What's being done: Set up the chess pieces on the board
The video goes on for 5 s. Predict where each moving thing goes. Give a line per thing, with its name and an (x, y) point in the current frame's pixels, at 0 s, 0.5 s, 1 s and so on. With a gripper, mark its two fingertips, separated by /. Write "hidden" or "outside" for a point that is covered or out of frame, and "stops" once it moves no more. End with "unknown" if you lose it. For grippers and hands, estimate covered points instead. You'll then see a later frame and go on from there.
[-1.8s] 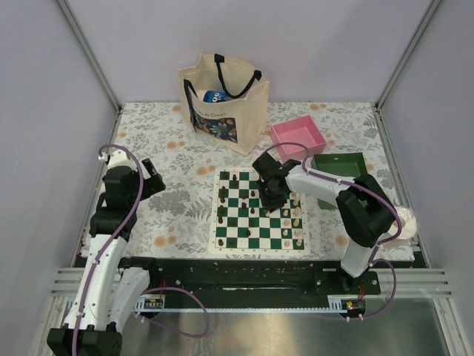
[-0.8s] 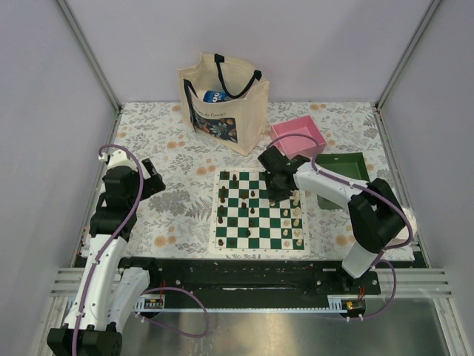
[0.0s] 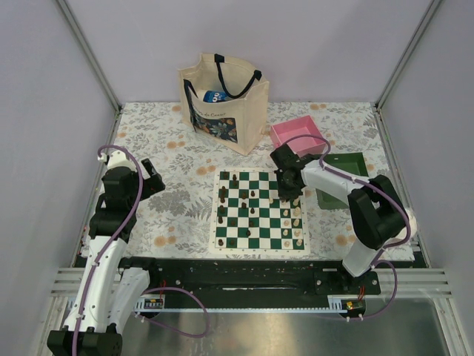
white pawn: (271, 200) (271, 200) (271, 200) (271, 200) (271, 200) (271, 200) (271, 200) (275, 195) (283, 192) stops
robot's right gripper: (284, 200)/(286, 200) (283, 201)/(287, 201) (280, 197)/(289, 197) (268, 196)/(278, 195) (266, 199)/(275, 198) (268, 198)/(274, 198) (269, 199)/(273, 199) (275, 195)/(277, 194) (281, 191)/(283, 191) stops

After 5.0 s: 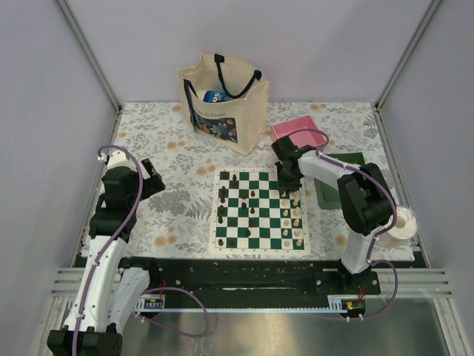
dark chess piece: (244, 195) (244, 195) (244, 195) (244, 195) (244, 195) (244, 195) (244, 195) (244, 195) (244, 195) (241, 190) (229, 173)
robot's right gripper: (283, 193)/(287, 192) (280, 191)/(287, 190) (255, 192)/(263, 191) (242, 193)/(252, 189) (242, 192)/(255, 186) (237, 178)/(259, 170) (233, 186)/(249, 181) (238, 192)/(249, 187) (240, 196)/(248, 193) (241, 192)/(243, 191) (225, 170)/(228, 169)

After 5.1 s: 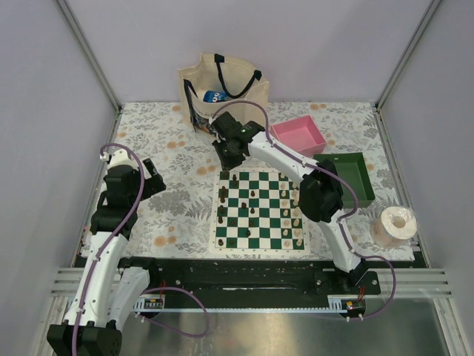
dark chess piece: (227, 171) (224, 177) (224, 180) (225, 181) (225, 182) (225, 182) (225, 182) (225, 182) hidden hidden hidden
robot's left gripper: (135, 187)/(160, 176) (135, 187)/(160, 176) (135, 187)/(160, 176) (135, 186)/(160, 176) (135, 186)/(160, 176) (134, 186)/(160, 176) (143, 187)/(167, 178) (197, 185)/(219, 177) (233, 190)/(253, 178) (235, 201)/(251, 191) (236, 204)/(249, 196)
robot's right gripper: (225, 171)/(227, 170) (225, 178)/(227, 177) (225, 180)/(227, 180) (226, 183)/(227, 182) (225, 182)/(229, 181) (223, 182)/(230, 179) (230, 171)/(243, 166) (275, 182)/(292, 181) (297, 174)/(315, 177) (299, 181)/(317, 182) (298, 182)/(316, 182)

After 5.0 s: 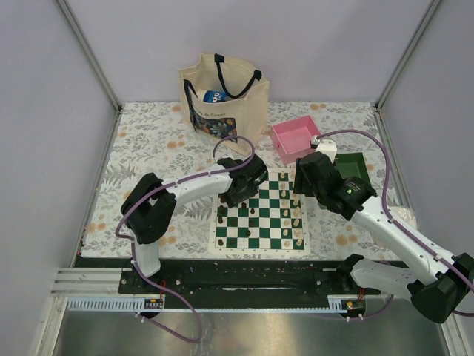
dark chess piece: (244, 205) (244, 205) (244, 205) (244, 205) hidden hidden hidden hidden (221, 231) stops
robot's left gripper: (236, 204)/(249, 196) (238, 207)/(248, 201) (241, 206)/(246, 203) (243, 204)/(245, 203) (240, 196)/(242, 195) (223, 209)/(225, 209) (218, 218)/(219, 218) (221, 222)/(222, 222) (221, 227)/(222, 227) (221, 228)/(222, 228) (216, 228)/(227, 229)
robot's right gripper: (298, 182)/(316, 182) (297, 183)/(315, 183) (296, 184)/(314, 184) (296, 185)/(314, 185) (296, 185)/(313, 185) (294, 185)/(311, 185) (291, 187)/(308, 186) stops

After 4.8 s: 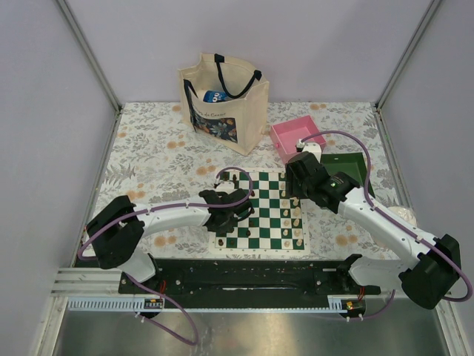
dark pawn: (253, 194) (253, 194) (253, 194) (253, 194) (253, 194) (252, 193) (246, 192) (236, 193) stops
robot's left gripper: (218, 228)/(226, 229) (205, 220)/(226, 220) (167, 200)/(195, 194) (149, 202)/(177, 195) stops
robot's right gripper: (289, 189)/(306, 188) (280, 192)/(296, 191) (259, 201)/(273, 198) (249, 195)/(260, 193) (250, 193)/(258, 192) (251, 192)/(256, 191) (249, 190)/(251, 189) (237, 193)/(239, 192) (234, 190)/(236, 190) (233, 192)/(238, 190) (242, 195)/(251, 192)

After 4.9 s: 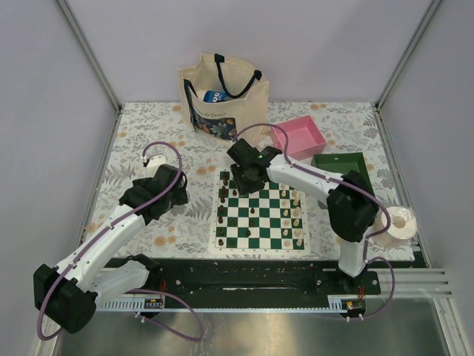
dark pawn: (253, 211) (253, 211) (253, 211) (253, 211) (252, 209) (245, 206) (235, 202) stops
robot's right gripper: (242, 195)/(250, 192) (249, 207)/(258, 204) (249, 209)/(257, 207) (250, 209)/(255, 208) (251, 210)/(254, 210) (243, 199)/(245, 198) (236, 203)/(238, 202) (233, 201)/(235, 200) (231, 203)/(238, 201) (243, 199)/(252, 197) (250, 218)/(258, 216)

